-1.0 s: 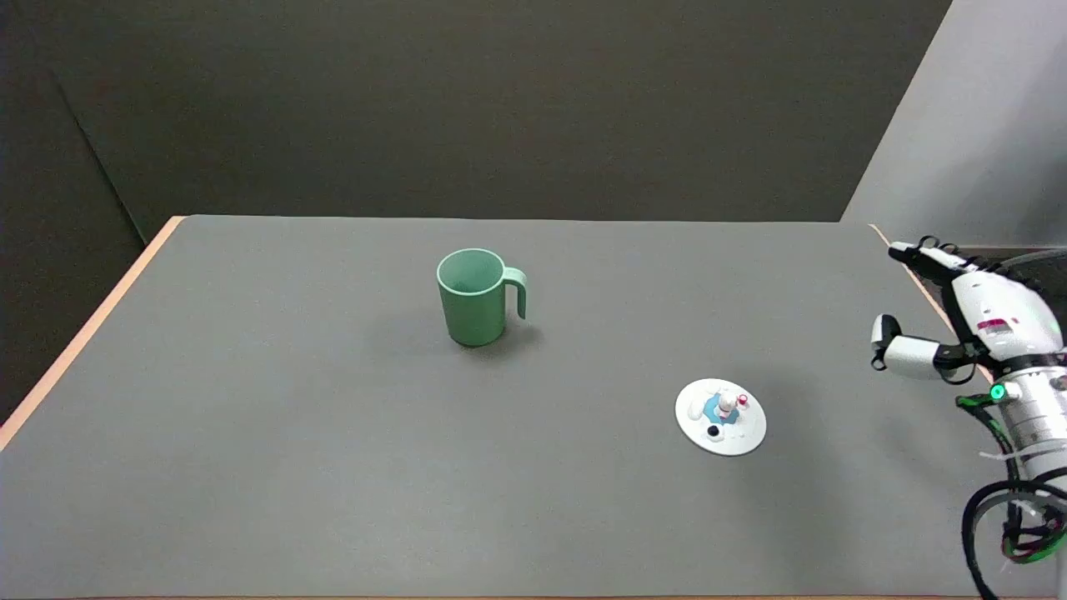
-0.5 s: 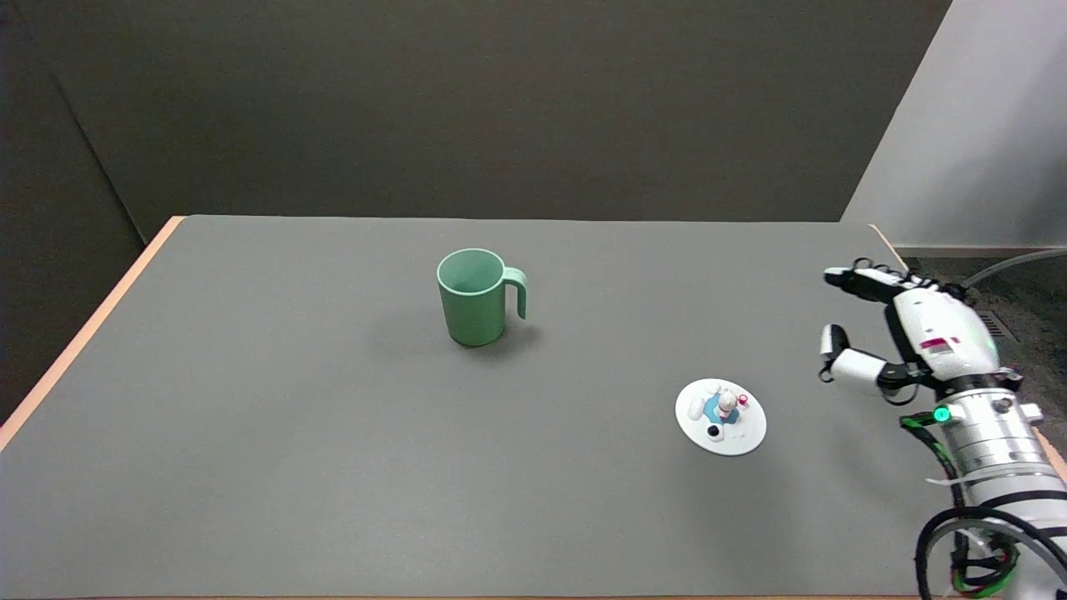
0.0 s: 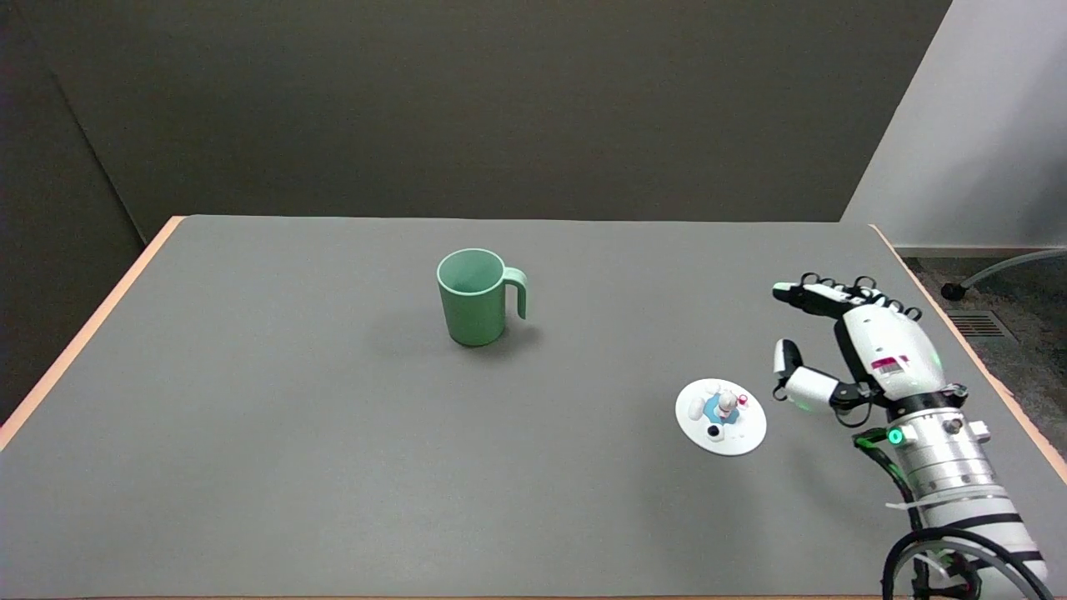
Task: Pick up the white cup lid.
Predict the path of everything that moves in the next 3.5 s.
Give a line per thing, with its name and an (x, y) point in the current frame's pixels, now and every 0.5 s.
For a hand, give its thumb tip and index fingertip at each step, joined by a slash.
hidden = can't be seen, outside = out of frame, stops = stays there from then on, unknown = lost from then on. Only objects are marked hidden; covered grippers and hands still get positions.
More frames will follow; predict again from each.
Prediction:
white cup lid with figurine: (720, 415) (720, 415) (720, 415) (720, 415) (720, 415) (727, 422) (701, 400) (674, 379)
white five-fingered robot hand: (785, 342)/(775, 292) (747, 363)/(737, 315) (722, 390)/(705, 343) (720, 417)/(702, 370) (719, 422)/(702, 378) (715, 415)/(715, 407) (691, 395)/(693, 382) (667, 375)/(671, 358)

